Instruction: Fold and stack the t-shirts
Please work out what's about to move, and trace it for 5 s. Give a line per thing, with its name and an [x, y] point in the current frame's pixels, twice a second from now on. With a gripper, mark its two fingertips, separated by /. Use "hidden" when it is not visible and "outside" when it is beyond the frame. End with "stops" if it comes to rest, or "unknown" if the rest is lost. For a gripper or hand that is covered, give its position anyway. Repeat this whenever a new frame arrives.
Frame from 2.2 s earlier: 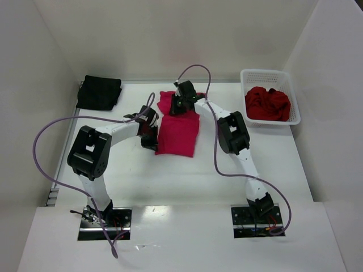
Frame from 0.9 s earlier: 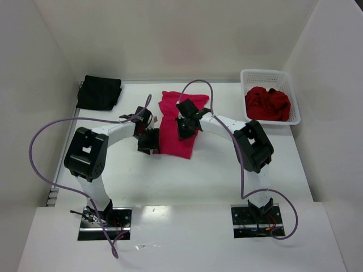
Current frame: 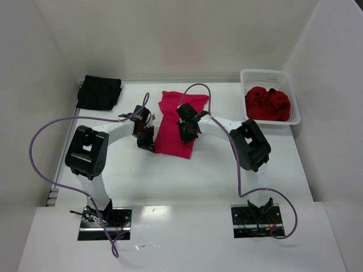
pink t-shirt: [179, 122] [178, 122] [179, 122] [179, 123] [179, 123] [179, 123] [179, 123] [179, 123] [174, 121] [171, 119] [171, 119]
robot's left gripper: [153, 151]/[153, 151] [149, 148]/[149, 148] [148, 137]/[158, 136] [161, 124]/[167, 124] [163, 123]/[169, 122] [149, 120]/[155, 120] [165, 119]/[169, 119] [167, 124]/[167, 124] [147, 117]/[156, 117] [137, 128]/[148, 127] [137, 138]/[148, 137]
robot's right gripper: [185, 143]/[185, 143] [185, 143]/[185, 143] [186, 138]/[191, 137] [195, 125]/[198, 125] [193, 130]/[195, 130] [195, 128]/[197, 128] [191, 123]/[193, 123] [191, 124]/[192, 124] [193, 125]/[195, 125] [183, 124]/[198, 127] [164, 152]/[180, 154]

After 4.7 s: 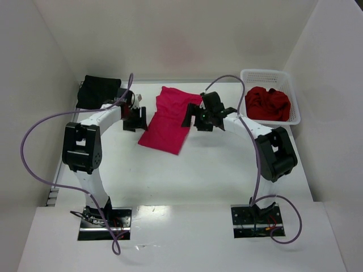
pink t-shirt: [171, 119] [171, 119] [171, 119] [171, 119] [173, 120] [178, 122] [180, 122] [180, 122] [180, 123] [180, 127] [180, 121]
robot's left gripper: [136, 131]/[148, 130] [137, 138]/[148, 137] [137, 140]/[148, 138] [137, 140]/[148, 139] [139, 142]/[150, 140] [151, 147]/[161, 144] [159, 155]/[169, 151] [161, 155]/[165, 154] [163, 155]/[163, 155] [160, 155]/[160, 155] [156, 126]/[156, 126]
robot's right gripper: [182, 126]/[197, 129] [165, 152]/[180, 154] [171, 149]/[184, 152] [173, 152]/[176, 153] [180, 149]/[180, 149] [196, 150]/[196, 150] [199, 151]/[199, 151] [199, 152]/[199, 152] [199, 151]/[199, 151] [202, 150]/[202, 150] [199, 127]/[199, 127]

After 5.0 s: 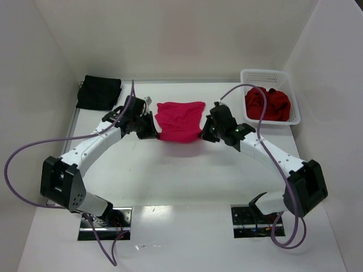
pink t-shirt: [180, 121] [180, 117] [179, 114] [179, 114] [181, 109] [182, 106] stops
robot's left gripper: [159, 137]/[159, 137] [160, 111]/[160, 111] [158, 101]/[158, 101] [161, 103]/[161, 103] [157, 92]/[163, 90] [151, 95]/[164, 91] [167, 101]/[167, 101] [171, 111]/[171, 111] [168, 114]/[168, 114] [168, 112]/[168, 112] [164, 75]/[171, 75]
robot's right gripper: [200, 136]/[200, 136] [201, 110]/[201, 110] [199, 104]/[199, 104] [199, 108]/[199, 108] [201, 97]/[201, 97] [197, 97]/[212, 103] [193, 83]/[193, 83] [184, 98]/[185, 99] [190, 97]/[191, 98] [203, 90]/[206, 91] [192, 95]/[192, 95]

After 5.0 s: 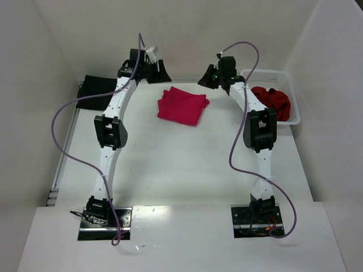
robot's left gripper: [163, 83]/[171, 82] [170, 94]/[170, 94] [170, 98]/[170, 97] [157, 98]/[159, 98] [156, 102]/[165, 100] [157, 106]/[167, 104] [158, 108]/[167, 105] [165, 109]/[173, 106] [168, 108]/[174, 105] [171, 108]/[172, 107] [170, 108]/[170, 108]
robot's right gripper: [198, 84]/[200, 85] [191, 105]/[191, 105] [196, 113]/[196, 113] [199, 115]/[199, 115] [197, 101]/[197, 101] [200, 111]/[200, 111] [199, 108]/[199, 108] [195, 105]/[195, 105] [195, 105]/[195, 105] [195, 105]/[195, 105] [192, 104]/[197, 105]

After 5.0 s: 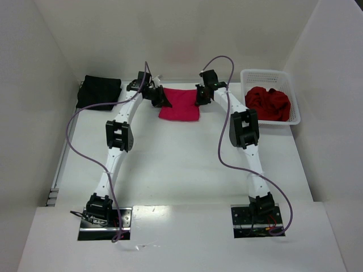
pink t-shirt: [180, 104] [172, 101] [147, 96] [121, 92] [102, 88] [97, 84] [81, 80] [89, 84] [95, 87] [89, 90] [91, 91]
folded black t-shirt: [99, 93] [99, 93] [99, 93] [97, 93] [90, 93] stops
robot's left gripper: [171, 108]/[171, 108] [160, 105]/[160, 105] [133, 94]/[133, 94] [105, 91]/[105, 91] [90, 85]/[90, 85] [84, 79]/[84, 79] [73, 81]/[73, 81] [90, 81]/[90, 81] [81, 89]/[81, 89] stops
robot's right gripper: [195, 105]/[195, 105] [187, 92]/[202, 93] [200, 81]/[218, 82] [201, 93]/[219, 95] [202, 104]/[219, 107] [201, 104]/[218, 109] [200, 105]/[217, 110] [199, 104]/[215, 109] [198, 105]/[214, 111] stops

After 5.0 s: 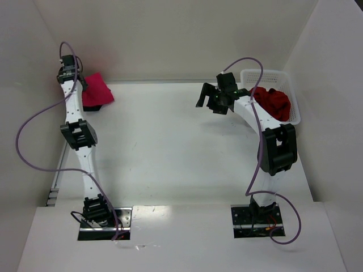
robot's left gripper: [81, 91]/[81, 91] [66, 94]/[73, 91] [71, 89]/[87, 84] [106, 88]/[122, 86] [73, 78]/[92, 71] [73, 117]/[90, 108] [83, 110]/[98, 101] [89, 100]/[106, 98] [85, 109]/[101, 110] [86, 110]/[96, 111] [92, 111]/[95, 111]
robot's right gripper: [197, 106]/[213, 112] [196, 106]/[212, 112] [196, 106]/[211, 111] [188, 92]/[203, 96] [157, 95]/[170, 97] [141, 98]/[153, 99] [153, 100]/[168, 99] [177, 89]/[192, 91] [176, 91]/[192, 92] stops

